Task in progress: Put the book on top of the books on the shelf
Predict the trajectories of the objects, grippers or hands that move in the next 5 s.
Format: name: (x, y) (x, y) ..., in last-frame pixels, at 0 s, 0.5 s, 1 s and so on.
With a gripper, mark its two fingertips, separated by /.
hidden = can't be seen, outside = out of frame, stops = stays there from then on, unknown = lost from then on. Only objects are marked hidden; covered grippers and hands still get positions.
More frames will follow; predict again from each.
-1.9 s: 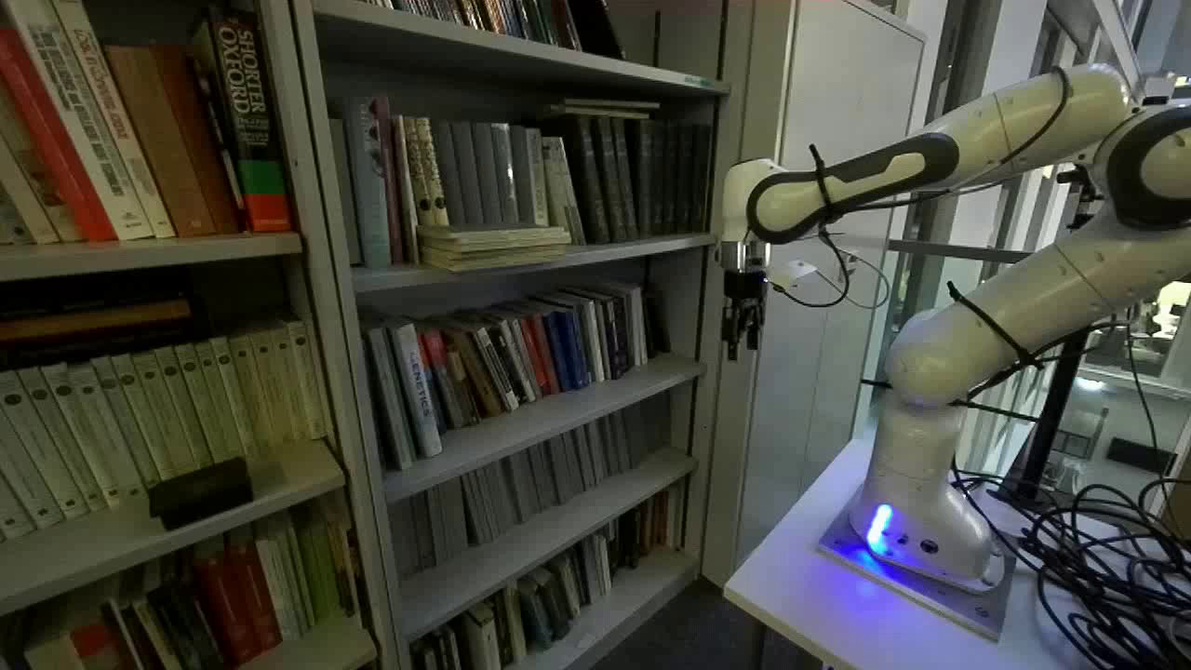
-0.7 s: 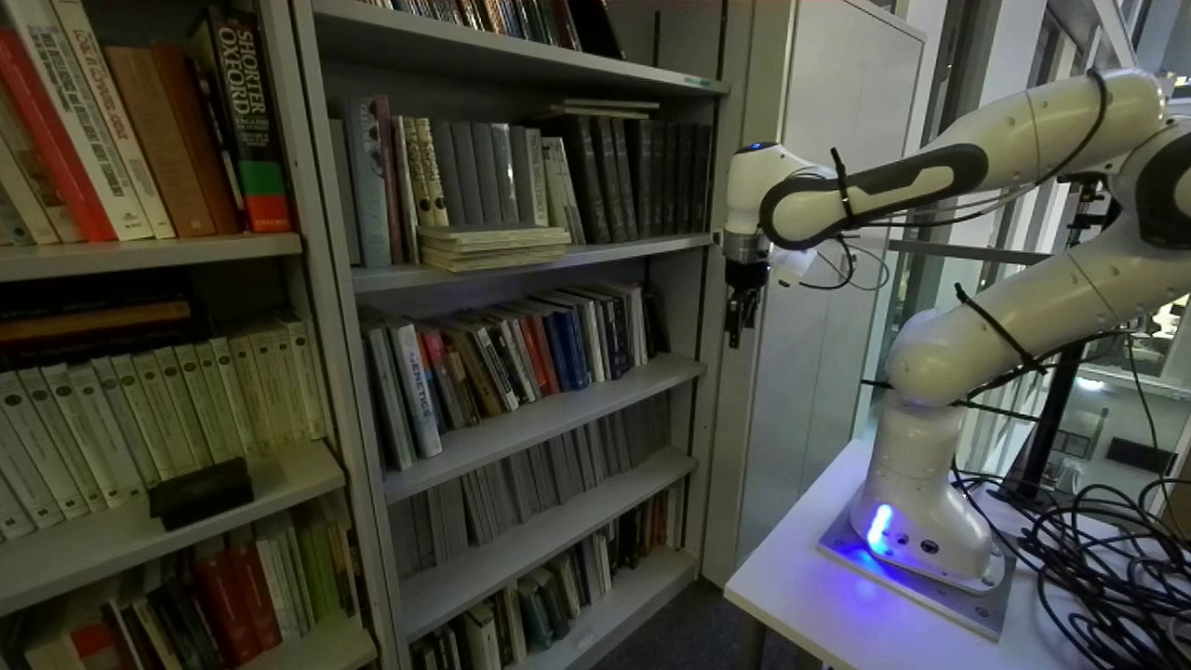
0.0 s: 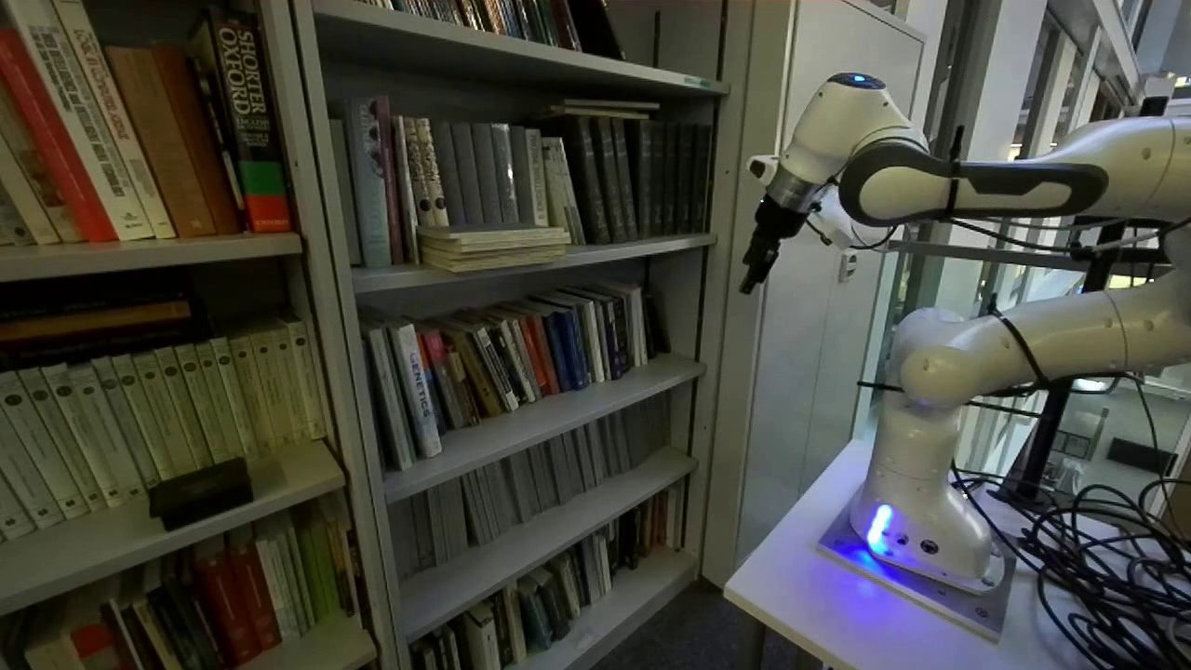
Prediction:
gripper: (746, 263)/(742, 290) (745, 264)/(742, 291) (717, 227)/(719, 261) (704, 206)/(713, 246) (700, 202)/(710, 243) (658, 153)/(670, 206) (630, 130)/(644, 189) (630, 130)/(644, 189) (630, 130)/(644, 189) (630, 130)/(644, 189) (609, 133)/(620, 191)

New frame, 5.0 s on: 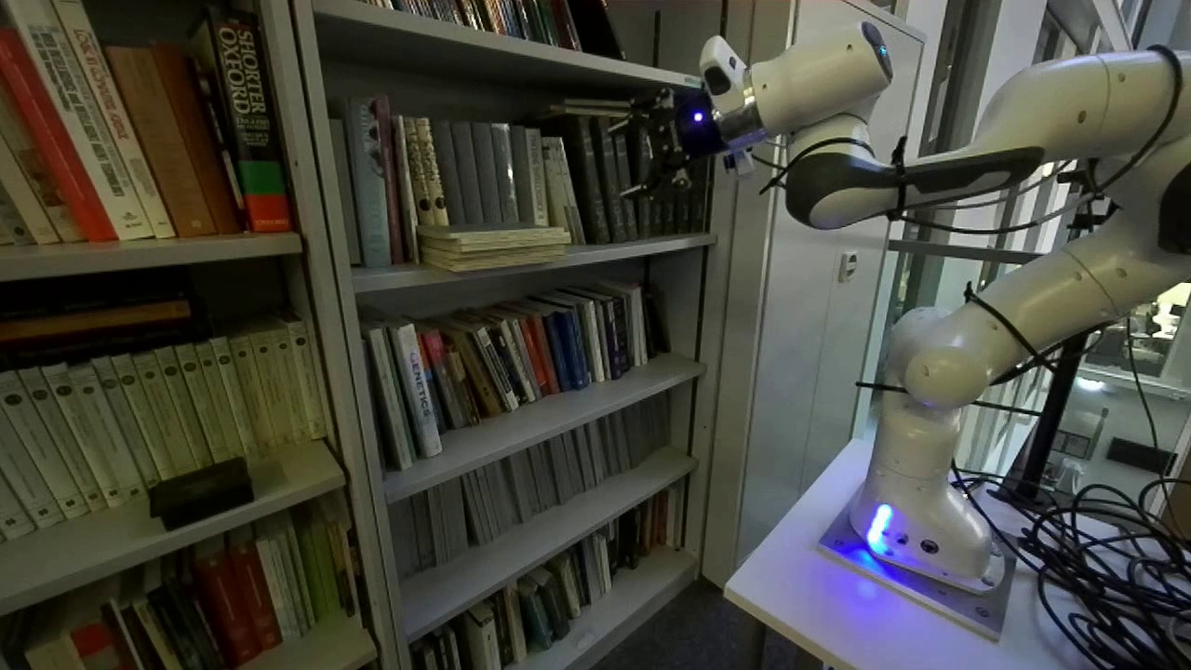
gripper: (609, 133)/(620, 191) (559, 159)/(572, 211) (552, 162)/(566, 213) (551, 168)/(564, 216) (545, 173)/(558, 219) (545, 187)/(560, 231) (545, 197)/(560, 241) (537, 193)/(552, 237) (526, 182)/(541, 227) (519, 180)/(534, 224) (517, 180)/(531, 225)

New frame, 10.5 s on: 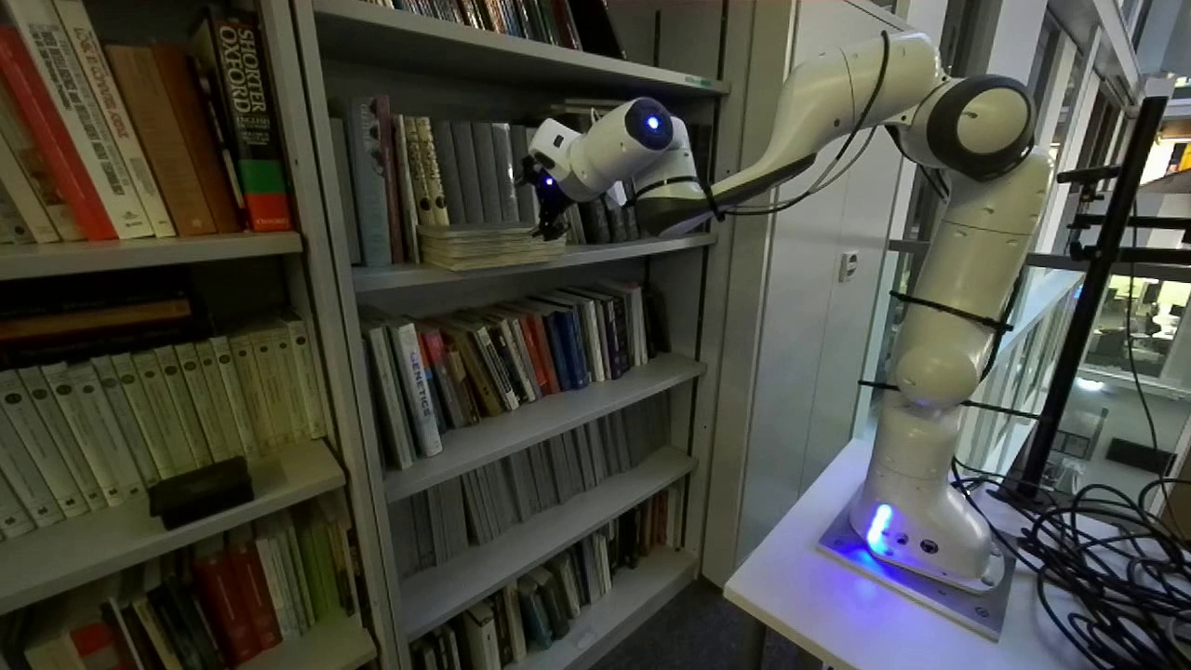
gripper: (518, 185)/(531, 230) (516, 191)/(530, 235) (512, 205)/(520, 230) (514, 217)/(515, 222) (517, 211)/(518, 217) (526, 211)/(528, 217) (522, 219)/(523, 225) (525, 211)/(526, 217) (527, 211)/(528, 217) (536, 211)/(537, 216) (537, 217)/(539, 222)

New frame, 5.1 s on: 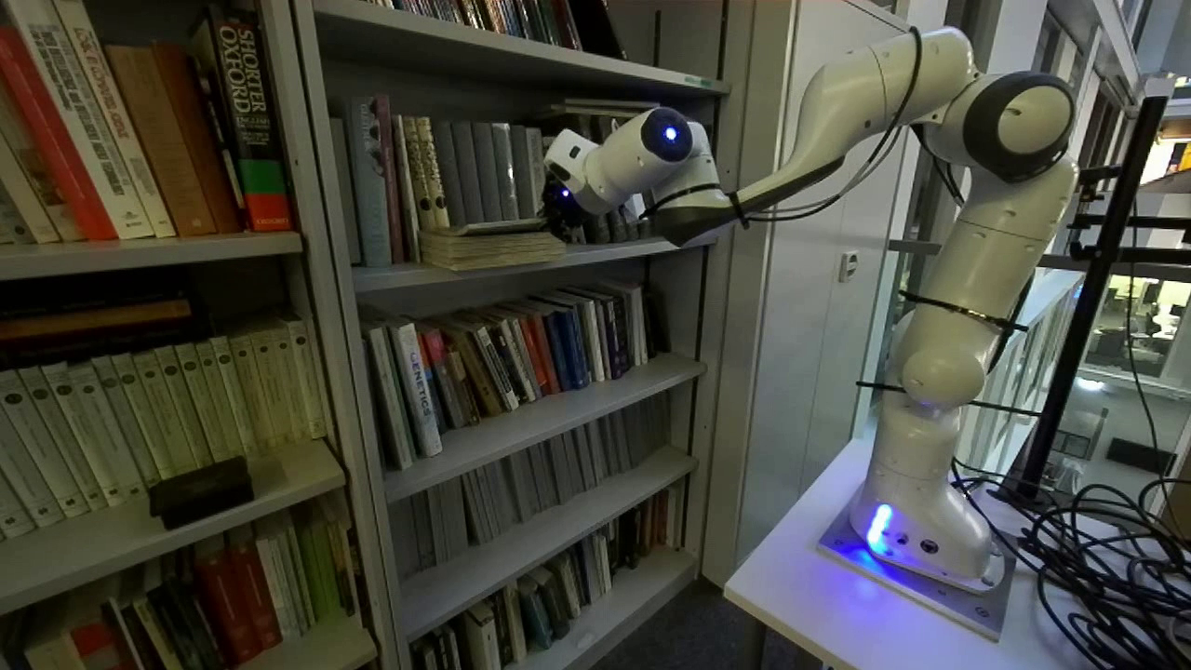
thin cream book: (495, 227) (494, 228) (494, 230) (493, 231) (493, 231) (493, 231) (493, 228) (491, 221) (489, 208) (487, 175) (484, 93)
gripper: (538, 219)/(539, 224) (537, 214)/(541, 228) (534, 197)/(545, 238) (532, 188)/(542, 236) (534, 193)/(539, 241) (542, 209)/(547, 254) (539, 194)/(543, 240) (523, 186)/(525, 215) (523, 196)/(523, 201) (520, 172)/(520, 178) (532, 80)/(531, 87)

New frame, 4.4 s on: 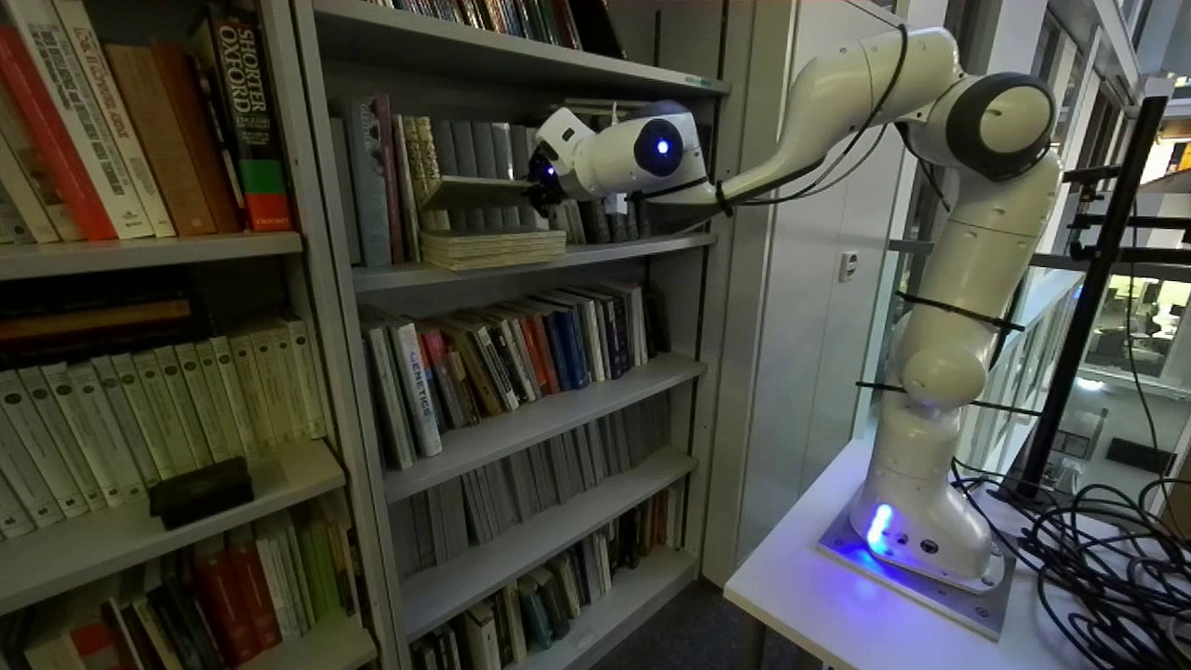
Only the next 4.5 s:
thin cream book: (488, 194) (485, 107) (479, 49) (473, 64) (467, 80) (465, 87) (454, 60) (454, 65) (456, 76) (458, 87)
gripper: (521, 184)/(521, 190) (530, 98)/(530, 105) (522, 41)/(522, 48) (501, 52)/(501, 59) (500, 64)/(500, 71) (499, 80)/(499, 87) (495, 44)/(493, 51) (501, 95)/(500, 101) (499, 114)/(498, 120) (499, 91)/(498, 97)

